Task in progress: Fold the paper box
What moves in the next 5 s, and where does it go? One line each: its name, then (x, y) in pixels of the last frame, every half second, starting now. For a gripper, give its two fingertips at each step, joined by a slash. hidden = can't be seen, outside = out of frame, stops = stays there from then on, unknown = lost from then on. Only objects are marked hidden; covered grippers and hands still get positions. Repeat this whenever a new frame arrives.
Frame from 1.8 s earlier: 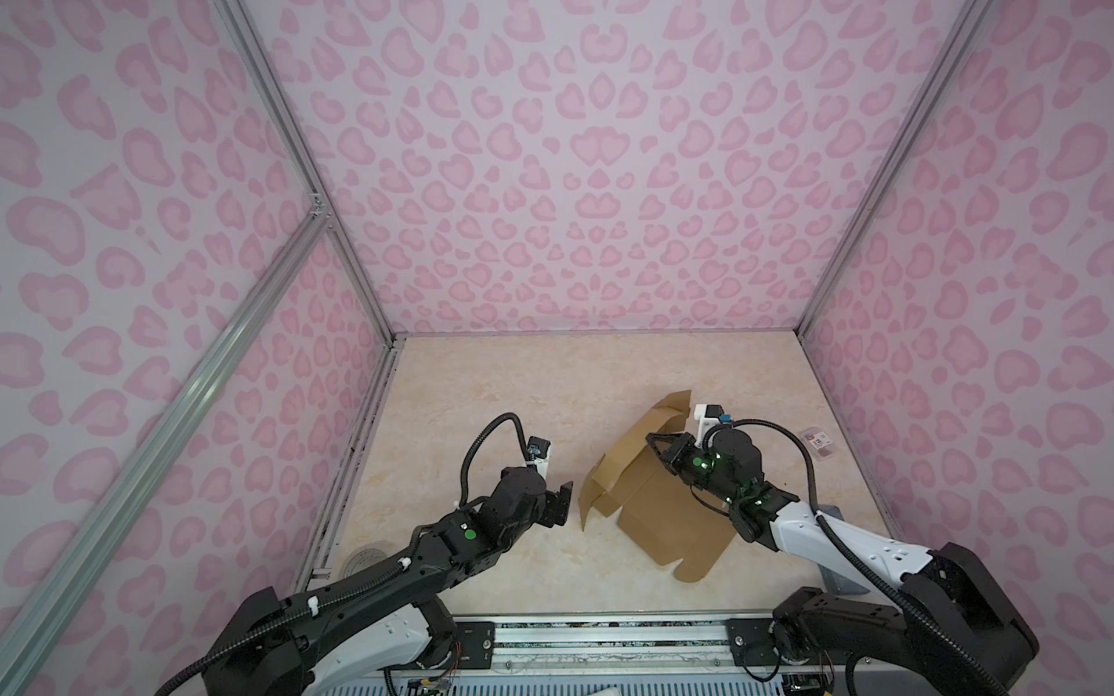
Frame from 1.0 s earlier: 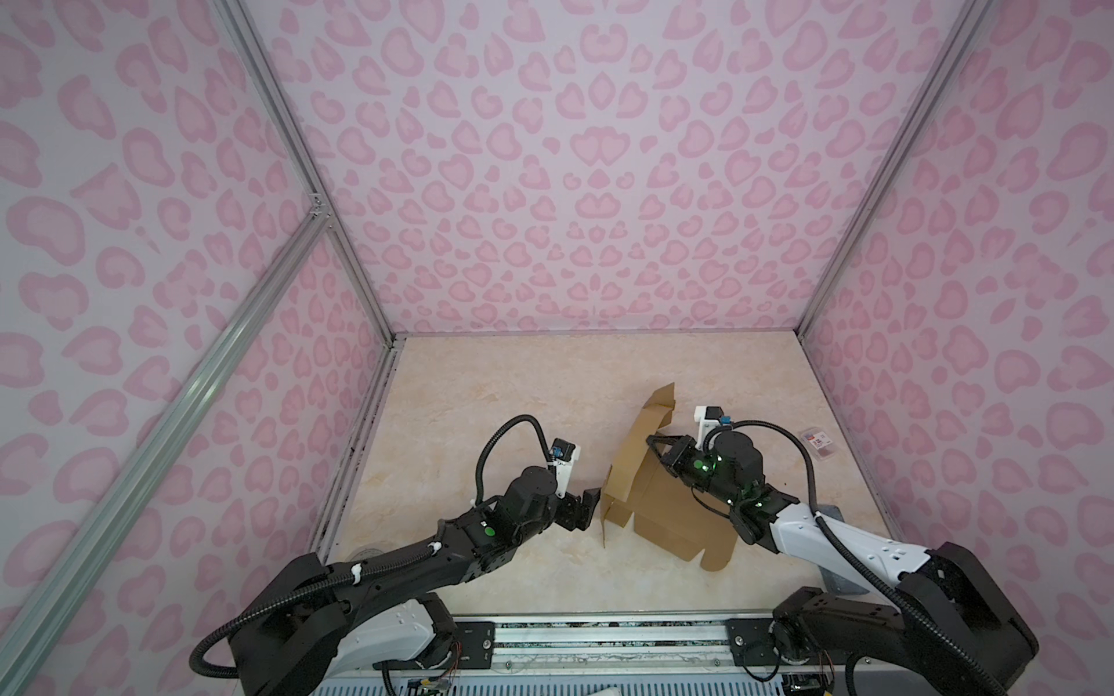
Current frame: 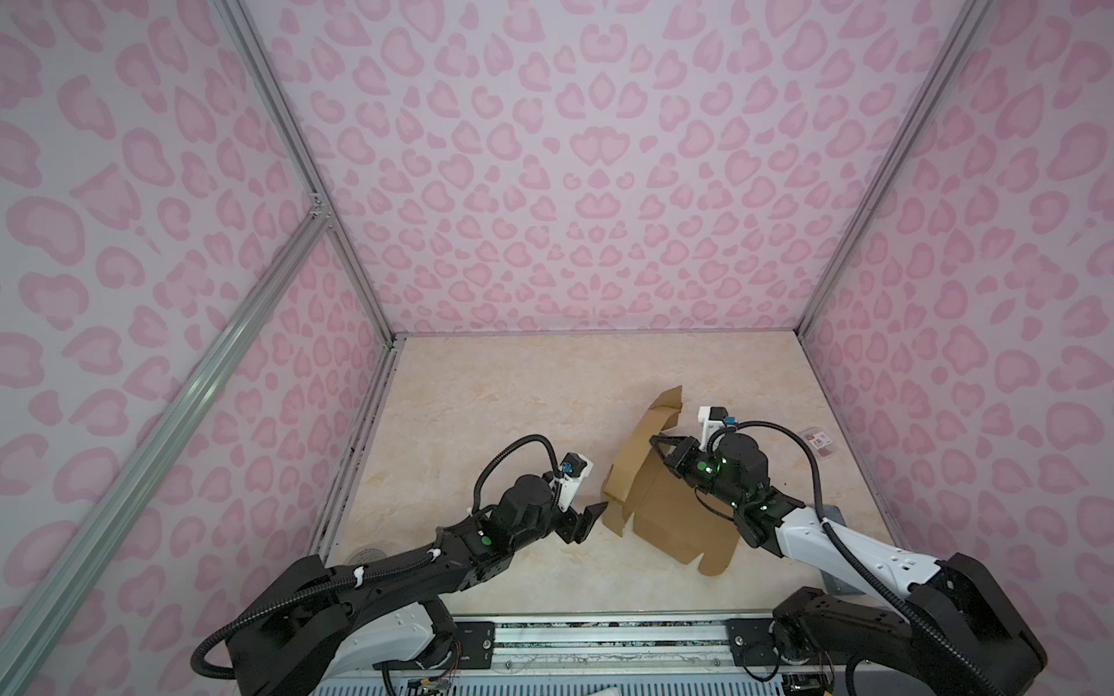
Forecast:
brown cardboard box: (670, 487) (671, 486) (672, 485) (679, 482) (679, 482) (680, 483) (683, 484) (688, 485) (693, 485) (697, 485) (702, 485)
robot's left gripper: (579, 479)/(606, 504) (575, 481)/(598, 503) (585, 476)/(605, 497) (598, 485)/(618, 509) (598, 490)/(618, 514) (604, 495)/(624, 521) (616, 496)/(636, 522) (627, 502)/(645, 526) (639, 511)/(654, 532) (643, 511)/(658, 529) (642, 497)/(658, 513)

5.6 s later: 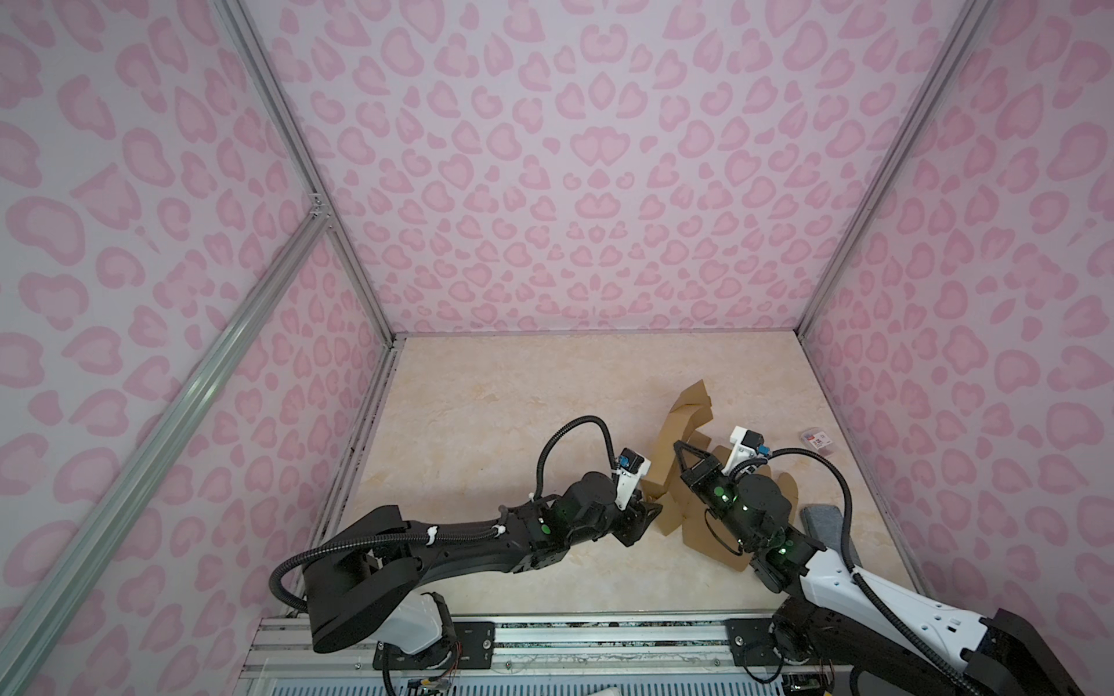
brown cardboard box: (708, 485) (713, 487) (716, 494) (717, 499) (713, 501) (707, 499) (692, 489) (675, 481) stops
robot's left gripper: (644, 494)/(661, 507) (651, 500)/(669, 513) (653, 495)/(672, 510) (653, 497)/(672, 512) (651, 489)/(672, 502) (644, 475)/(665, 488) (631, 459)/(652, 470) (617, 446)/(636, 455) (619, 440)/(637, 449) (624, 441)/(635, 446) (623, 438)/(630, 441)
robot's right gripper: (676, 444)/(676, 444) (677, 447)/(678, 448) (691, 452)/(691, 452) (694, 462)/(695, 463) (698, 465)/(698, 466) (693, 458)/(693, 458) (684, 442)/(684, 442) (674, 435)/(674, 436) stops

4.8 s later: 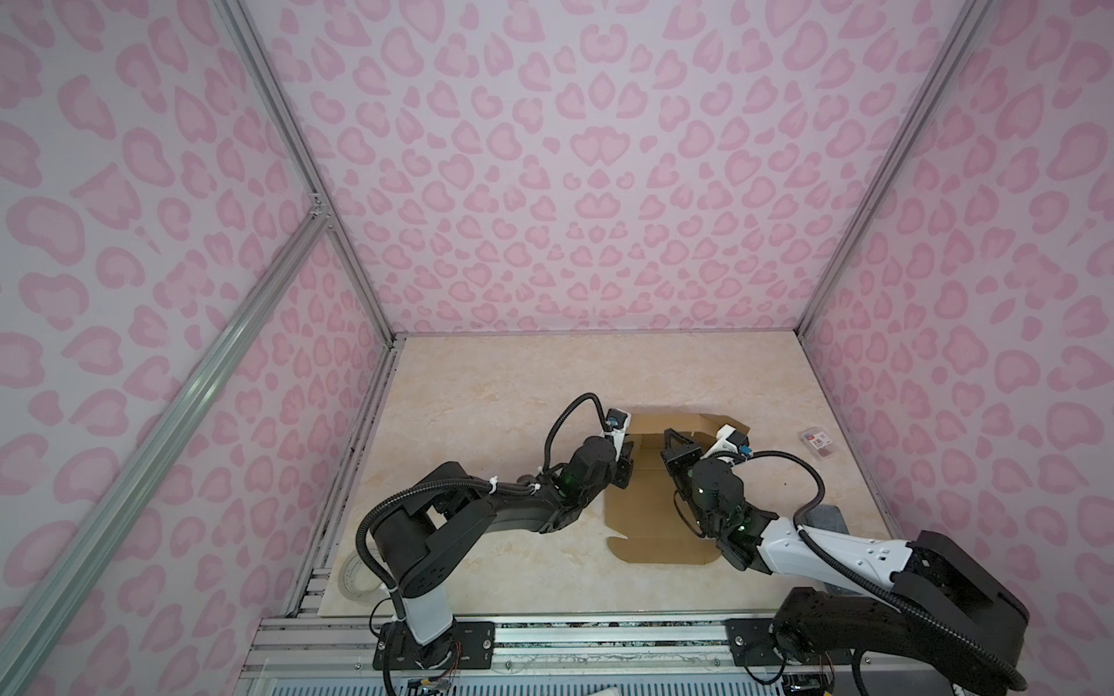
brown cardboard box: (670, 480) (667, 482) (666, 483) (663, 485) (661, 485) (658, 485) (651, 480) (640, 476) (633, 478) stops
robot's left gripper: (624, 440)/(634, 444) (624, 438)/(626, 438) (624, 436)/(626, 437) (623, 436)/(625, 437) (624, 440)/(626, 440) (619, 438)/(621, 439) (612, 435)/(614, 435) (596, 429)/(598, 429) (594, 436)/(596, 436) stops
robot's right gripper: (667, 431)/(668, 432) (665, 432)/(665, 432) (666, 430)/(667, 430) (665, 431)/(665, 431) (664, 433)/(664, 434) (663, 435)/(663, 435) (662, 430)/(665, 437) (677, 403)/(686, 416) (666, 411)/(678, 422) (658, 422)/(668, 431) (659, 422)/(670, 431)

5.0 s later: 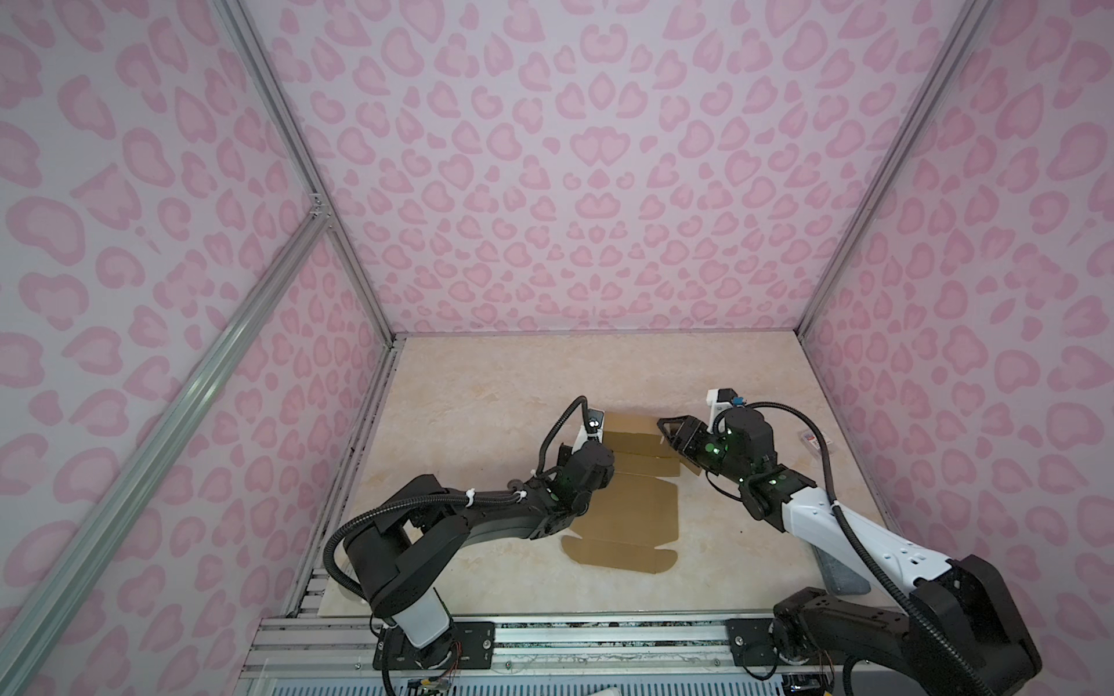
brown cardboard box: (630, 482) (628, 480) (628, 473) (630, 472) (624, 488) (615, 495) (613, 496) (614, 499) (615, 502) (618, 507) (619, 513)
robot's left gripper: (593, 437)/(595, 438) (587, 433)/(589, 434) (580, 425)/(582, 425) (576, 419)/(578, 419) (577, 427)/(579, 427) (574, 428)/(576, 429) (574, 430)/(576, 430) (577, 433)/(579, 433) (579, 437)/(581, 438) (582, 449)/(584, 449) (579, 454)/(581, 455)
robot's right gripper: (659, 422)/(670, 431) (695, 403)/(708, 412) (722, 425)/(739, 436) (715, 432)/(731, 444) (695, 429)/(720, 441) (680, 449)/(706, 454) (679, 460)/(701, 461) (666, 470)/(684, 465) (655, 469)/(675, 462) (651, 472)/(672, 464) (655, 477)/(676, 471)

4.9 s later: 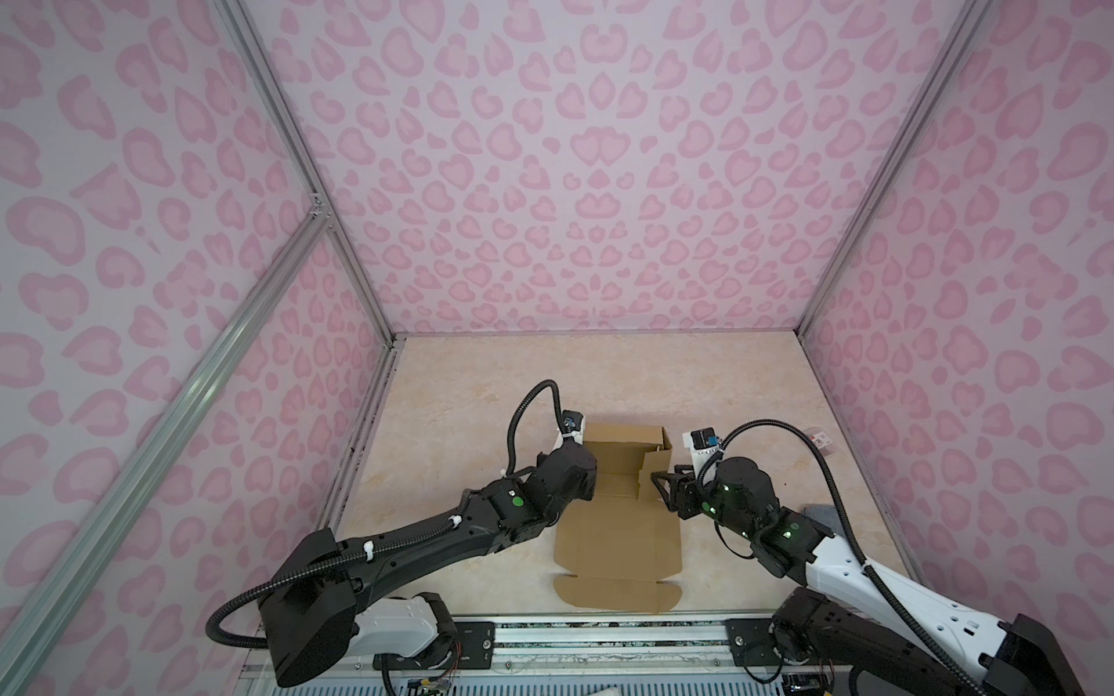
brown cardboard box: (620, 512) (618, 517) (623, 519) (623, 519) (623, 519) (625, 516) (630, 511) (634, 510) (638, 510) stops
robot's right gripper: (653, 475)/(674, 469) (649, 482)/(669, 476) (648, 477)/(667, 471) (646, 476)/(658, 471) (645, 472)/(659, 466) (648, 462)/(657, 459) (655, 454)/(661, 453) (661, 449)/(663, 449) (668, 449)/(669, 449) stops

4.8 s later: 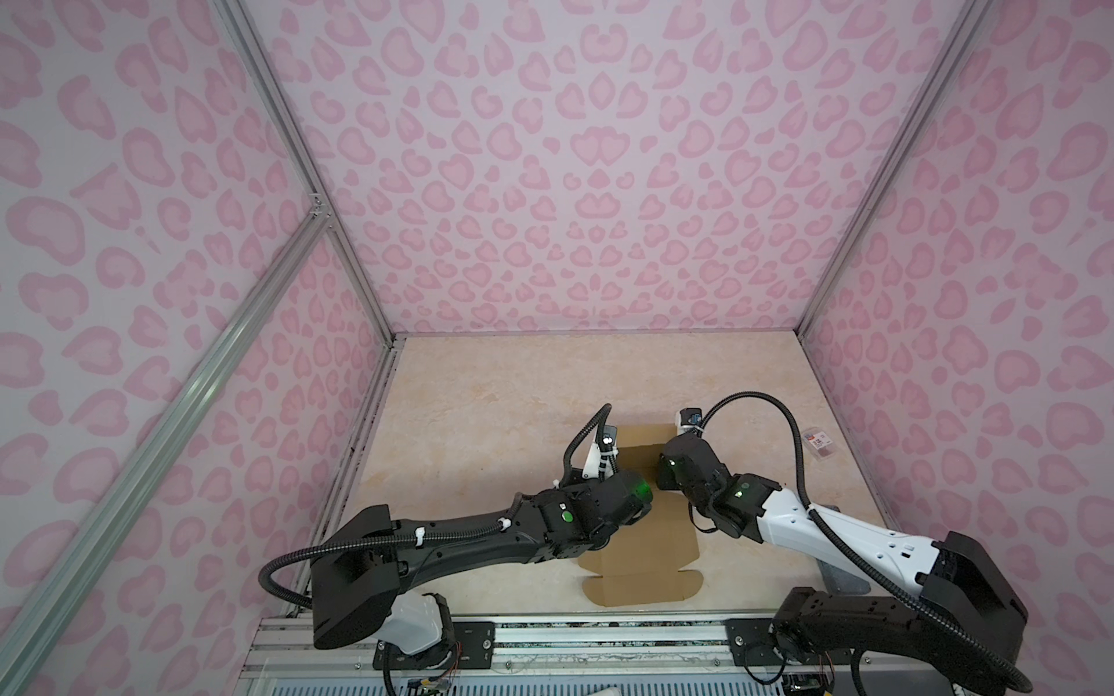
brown cardboard box: (642, 510) (643, 511) (644, 512) (632, 512) (620, 501) (632, 522) (639, 532) (619, 527) (600, 523) (585, 525) (595, 531)
robot's left gripper: (601, 457)/(603, 457) (602, 458)/(605, 459) (603, 458)/(605, 459) (593, 455)/(596, 455) (580, 444)/(582, 445) (601, 448)/(603, 449) (615, 453)/(617, 454) (607, 449)/(609, 450) (598, 448)/(600, 449) (584, 449)/(587, 450) (584, 467)/(586, 467)
robot's right gripper: (669, 453)/(670, 453) (673, 454)/(674, 454) (673, 453)/(675, 453) (663, 452)/(681, 453) (677, 447)/(702, 447) (694, 413)/(717, 419) (657, 430)/(669, 436) (641, 440)/(648, 447) (637, 442)/(642, 449) (632, 445)/(637, 451) (645, 435)/(657, 437)

